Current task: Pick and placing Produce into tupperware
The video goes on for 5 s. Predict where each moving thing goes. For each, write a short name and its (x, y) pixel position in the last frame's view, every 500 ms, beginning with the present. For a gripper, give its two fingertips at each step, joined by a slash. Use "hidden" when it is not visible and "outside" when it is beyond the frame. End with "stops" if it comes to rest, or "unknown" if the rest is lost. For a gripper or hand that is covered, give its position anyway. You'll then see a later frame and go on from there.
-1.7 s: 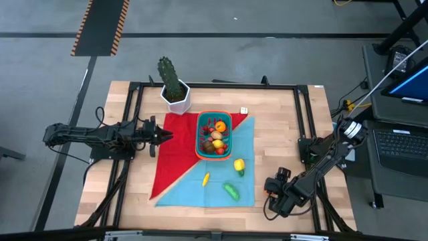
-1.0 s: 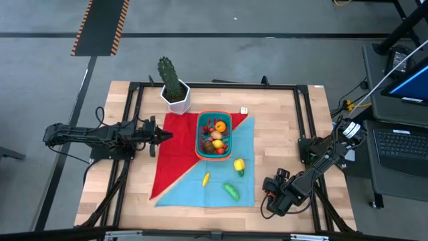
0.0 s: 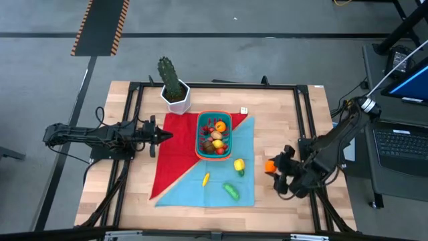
orange toy fruit: (270, 166) (269, 159) (267, 153) (264, 148) (260, 142) (252, 138) (239, 134) (225, 132) (217, 133) (215, 134) (214, 136)
robot's right gripper: (266, 172)/(269, 162) (264, 165)/(265, 155) (263, 160)/(263, 150) (259, 151)/(261, 141) (256, 148)/(258, 138) (246, 144)/(248, 134) (236, 140)/(237, 130) (219, 138)/(219, 128) (212, 138)/(212, 127) (214, 142)/(213, 132) (215, 141)/(213, 132)

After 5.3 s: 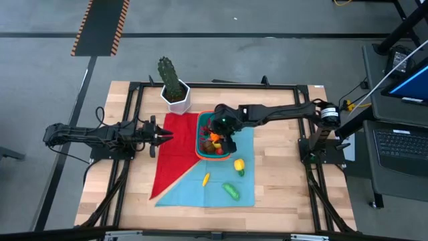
robot's right gripper: (215, 143)/(214, 133) (216, 144)/(214, 135) (216, 144)/(215, 135) (217, 144)/(216, 135) (217, 145)/(216, 134) (218, 144)/(217, 132) (234, 147)/(233, 134) (247, 160)/(250, 147) (248, 171)/(251, 157) (243, 180)/(248, 167) (239, 176)/(246, 165)

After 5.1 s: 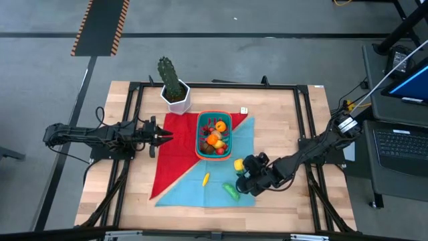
yellow toy bell pepper: (239, 166) (239, 166) (239, 166) (239, 166) (239, 166) (238, 166) (239, 165) (239, 165) (244, 157) (249, 149) (253, 141)
robot's right gripper: (238, 175)/(246, 165) (237, 176)/(245, 166) (236, 172)/(245, 163) (234, 168)/(244, 160) (235, 170)/(244, 162) (234, 171)/(243, 163) (236, 169)/(243, 164) (238, 170)/(243, 165) (240, 168)/(245, 163) (242, 162)/(247, 157) (250, 147)/(255, 141)

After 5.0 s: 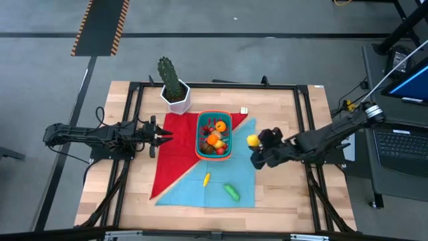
yellow toy bell pepper: (253, 141) (250, 145) (251, 146) (252, 141) (252, 137) (240, 135) (225, 133) (211, 131) (213, 135) (214, 136) (212, 130)
robot's right gripper: (250, 147)/(255, 141) (245, 151)/(248, 143) (246, 152)/(248, 145) (246, 149)/(248, 142) (246, 144)/(248, 137) (239, 139)/(243, 132) (218, 139)/(220, 131) (208, 137)/(210, 130) (216, 142)/(217, 135) (215, 146)/(215, 138) (212, 134)/(213, 127)

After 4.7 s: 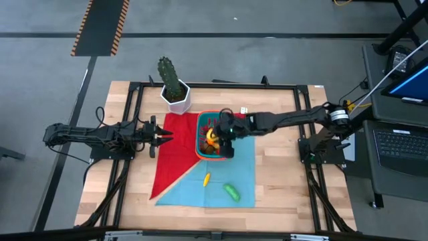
yellow toy bell pepper: (213, 135) (211, 126) (208, 122) (207, 123) stops
robot's right gripper: (214, 141)/(214, 133) (211, 131)/(211, 124) (207, 127)/(208, 121) (208, 128)/(209, 122) (208, 130)/(209, 123) (212, 130)/(214, 121) (225, 146)/(227, 136) (234, 161)/(236, 149) (239, 165)/(240, 154) (240, 166)/(242, 155) (244, 177)/(247, 170)

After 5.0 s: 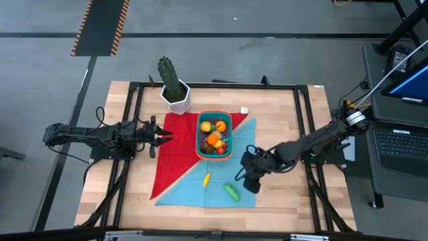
robot's right gripper: (244, 177)/(247, 170) (241, 188)/(242, 182) (236, 202)/(239, 196) (230, 197)/(233, 191) (229, 195)/(232, 189) (228, 198)/(232, 190) (229, 198)/(233, 189) (228, 197)/(233, 189) (230, 195)/(232, 191) (233, 194)/(235, 189) (236, 181)/(237, 176)

